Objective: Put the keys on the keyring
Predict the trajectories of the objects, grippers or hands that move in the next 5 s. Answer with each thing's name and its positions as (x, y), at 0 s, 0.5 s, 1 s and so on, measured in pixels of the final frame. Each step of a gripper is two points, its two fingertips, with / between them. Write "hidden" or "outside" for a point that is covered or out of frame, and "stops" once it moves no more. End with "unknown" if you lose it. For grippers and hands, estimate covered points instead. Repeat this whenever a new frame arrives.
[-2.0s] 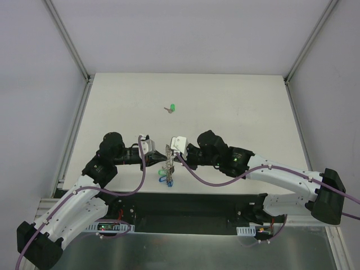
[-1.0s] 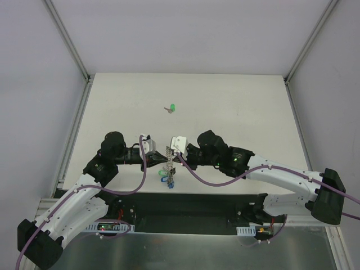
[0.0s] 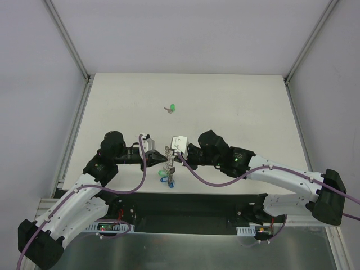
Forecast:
large keyring with tagged keys: (169, 167) (169, 168) (170, 170) (170, 172) (169, 169) (170, 170) (170, 171) (170, 171) (170, 172) (170, 170) (164, 161)
key with black tag: (175, 159) (175, 160) (175, 163) (175, 163) (175, 161) (175, 164) (175, 163) (174, 163) (173, 161) (179, 156) (203, 152)
robot's left gripper: (168, 158)/(168, 159) (168, 159)/(168, 159) (170, 163)/(170, 164) (170, 164)/(170, 165) (169, 161)/(169, 161) (170, 163)/(170, 164) (170, 164)/(170, 164) (170, 163)/(170, 164) (171, 166)/(171, 166) (170, 161)/(170, 162) (163, 150)/(163, 150)
robot's right gripper: (174, 159)/(174, 159) (174, 160)/(174, 160) (175, 163)/(175, 163) (175, 165)/(175, 165) (175, 163)/(175, 163) (174, 165)/(174, 165) (175, 163)/(175, 163) (174, 165)/(174, 165) (171, 162)/(171, 162) (181, 152)/(181, 152) (220, 151)/(220, 151)

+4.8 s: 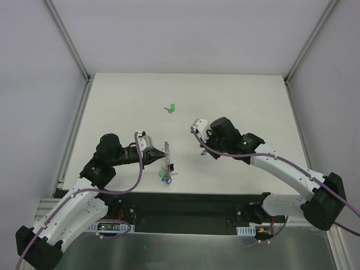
large keyring with tagged keys: (167, 162) (159, 159) (159, 161) (159, 161) (158, 160) (158, 160) (158, 160) (158, 160) (158, 160) (162, 157) (171, 153)
key with black tag: (203, 152) hidden (197, 153) (198, 153) (196, 154) (194, 156) hidden hidden hidden hidden (186, 148)
robot's left gripper: (166, 153)/(166, 154) (158, 149)/(158, 150) (157, 150)/(157, 150) (157, 150)/(157, 151) (156, 150)/(156, 150) (156, 149)/(156, 150) (156, 150)/(157, 150) (157, 150)/(157, 150) (157, 150)/(157, 150) (160, 152)/(161, 153) (171, 143)/(171, 143)
robot's right gripper: (207, 150)/(207, 150) (218, 154)/(218, 154) (201, 151)/(201, 151) (197, 151)/(199, 147) (201, 153)/(206, 148) (197, 157)/(200, 152) (198, 155)/(201, 151) (198, 152)/(199, 151) (198, 150)/(198, 150) (193, 144)/(193, 144) (187, 146)/(187, 146)

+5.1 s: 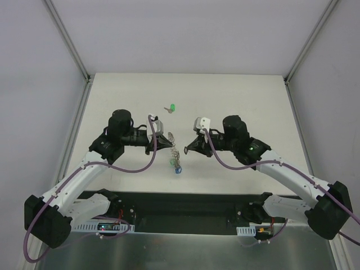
large keyring with tagged keys: (175, 152) (175, 162) (177, 162) (179, 163) stops
key with black tag: (186, 150) (185, 156) (185, 160) stops
robot's left gripper: (173, 143)/(173, 144) (177, 153)/(177, 154) (178, 155)/(178, 155) stops
robot's right gripper: (187, 147)/(187, 147) (186, 153)/(186, 153) (186, 157)/(186, 157) stops

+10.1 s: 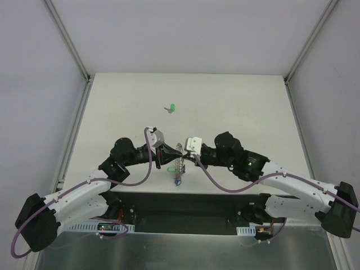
large keyring with tagged keys: (179, 164) (180, 163) (183, 168) (182, 171) (182, 174) (183, 175) (184, 175) (184, 174) (185, 171) (185, 172) (184, 174)
key with black tag: (184, 159) (185, 158) (188, 161) (188, 164) (188, 165) (188, 165) (188, 165) (190, 166) (187, 167) (184, 173) (180, 179)
robot's left gripper: (182, 153)/(182, 153) (181, 150)/(182, 151) (178, 147)/(179, 149) (180, 149)/(182, 158) (183, 153)/(182, 159) (187, 159)/(186, 164) (188, 162)/(188, 163) (188, 162)/(188, 162) (187, 157)/(187, 158) (183, 153)/(183, 154) (178, 149)/(180, 155)
robot's right gripper: (183, 157)/(183, 157) (184, 155)/(184, 155) (186, 159)/(186, 159) (186, 161)/(186, 161) (188, 163)/(188, 163) (187, 163)/(187, 163) (188, 162)/(188, 162) (190, 162)/(190, 162) (190, 162)/(190, 162) (187, 158)/(187, 158) (186, 160)/(186, 160)

